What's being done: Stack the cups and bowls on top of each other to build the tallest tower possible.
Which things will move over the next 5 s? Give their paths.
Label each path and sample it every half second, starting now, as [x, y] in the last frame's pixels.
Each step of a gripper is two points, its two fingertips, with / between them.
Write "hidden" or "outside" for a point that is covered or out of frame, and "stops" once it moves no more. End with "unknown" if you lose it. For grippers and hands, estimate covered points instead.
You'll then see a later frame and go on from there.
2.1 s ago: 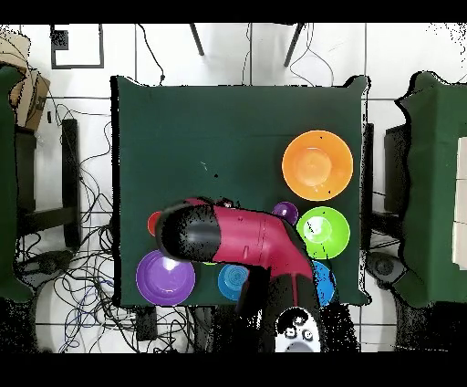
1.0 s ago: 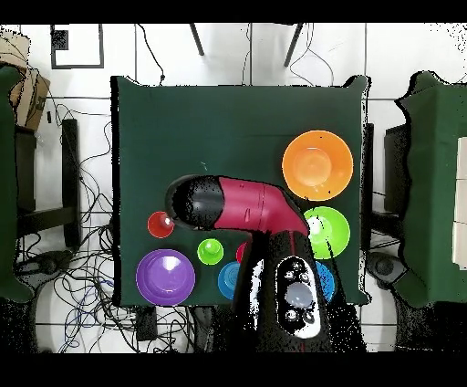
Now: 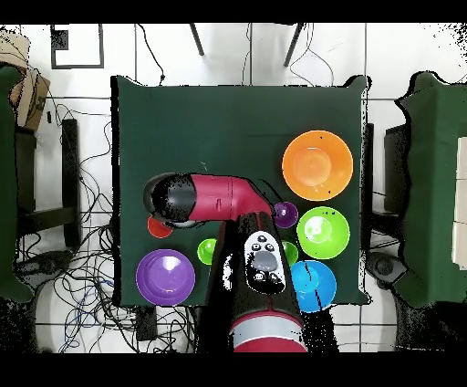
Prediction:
gripper: [183, 200]/[199, 199] [180, 189]/[198, 188] [179, 184]/[197, 182] [178, 186]/[196, 184] [177, 191]/[194, 189] [183, 191]/[200, 189] [187, 192]/[204, 190] [186, 194]/[203, 192] [197, 193]/[197, 193] stops

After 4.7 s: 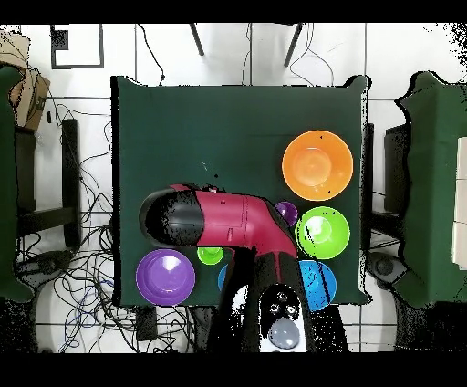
gripper: [200, 193]/[200, 193] [194, 193]/[206, 193] [191, 193]/[208, 193] [193, 193]/[210, 193] [198, 194]/[214, 194] [201, 198]/[216, 197] [215, 199]/[230, 201] [233, 202]/[247, 208] [240, 204]/[254, 210] [234, 206]/[248, 211] [244, 208]/[258, 212]

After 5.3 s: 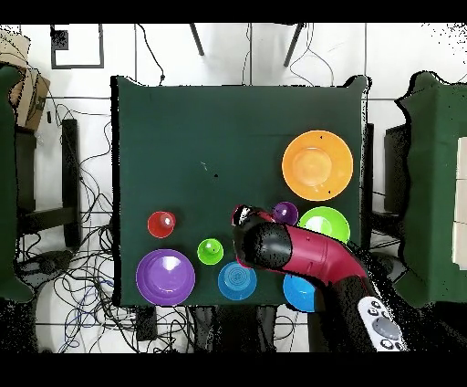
crimson red cup: [249, 256] [249, 256] [249, 256] [249, 256] [249, 256] [249, 255] [248, 254] [247, 252] [247, 251] [252, 248] [261, 243]
gripper: [249, 210]/[263, 215] [256, 222]/[270, 227] [259, 233]/[273, 238] [255, 240]/[269, 244] [252, 242]/[266, 246] [247, 245]/[261, 248] [239, 252]/[252, 255] [230, 254]/[244, 256] [229, 259]/[242, 261] [242, 250]/[248, 251] [256, 243]/[256, 243]

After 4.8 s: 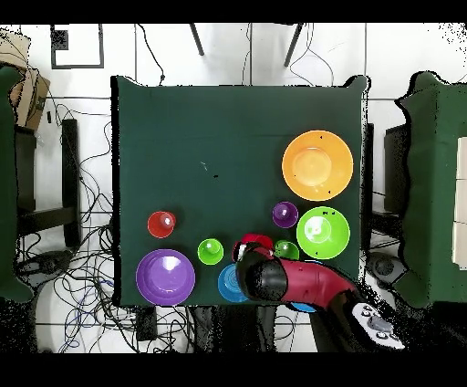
crimson red cup: [258, 245] [266, 239] [267, 235] [262, 232] [251, 234] [234, 234] [217, 231] [208, 229] [203, 221] [194, 216] [184, 213]
gripper: [251, 246]/[251, 246] [262, 238]/[262, 238] [262, 236]/[262, 236] [256, 235]/[256, 235] [244, 237]/[244, 237] [225, 236]/[225, 236] [207, 236]/[207, 236] [199, 233]/[199, 233] [195, 222]/[195, 222] [184, 215]/[184, 215] [173, 215]/[173, 215]

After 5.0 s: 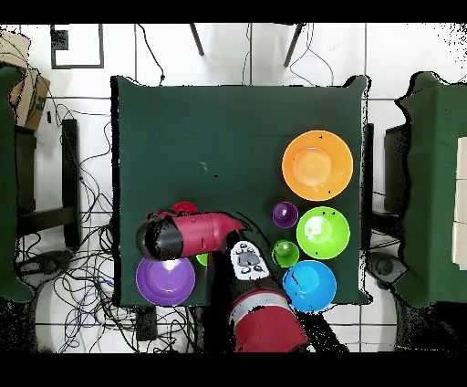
crimson red cup: [184, 213] hidden hidden hidden hidden hidden [198, 178] [197, 180] [198, 181] hidden hidden
gripper: [173, 215]/[173, 215] [159, 210]/[159, 210] [159, 196]/[159, 196] [174, 183]/[174, 183] [190, 178]/[190, 178] [208, 179]/[208, 179] [197, 183]/[212, 185] [193, 191]/[207, 192] [191, 197]/[206, 198] [192, 189]/[207, 190] [193, 178]/[207, 179]

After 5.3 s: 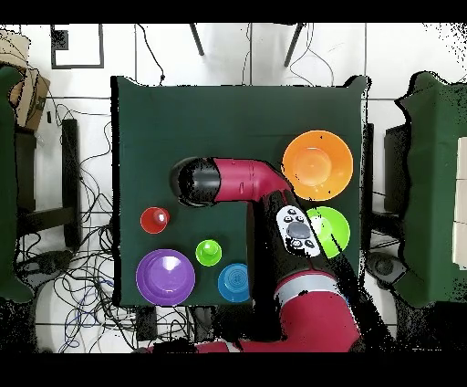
gripper: [192, 176]/[206, 177] [189, 174]/[204, 175] [189, 173]/[204, 174] [199, 162]/[214, 164] [206, 148]/[220, 151] [220, 136]/[234, 139] [243, 128]/[257, 132] [277, 129]/[290, 134] [297, 129]/[311, 134] [278, 133]/[292, 137] [268, 137]/[282, 140]

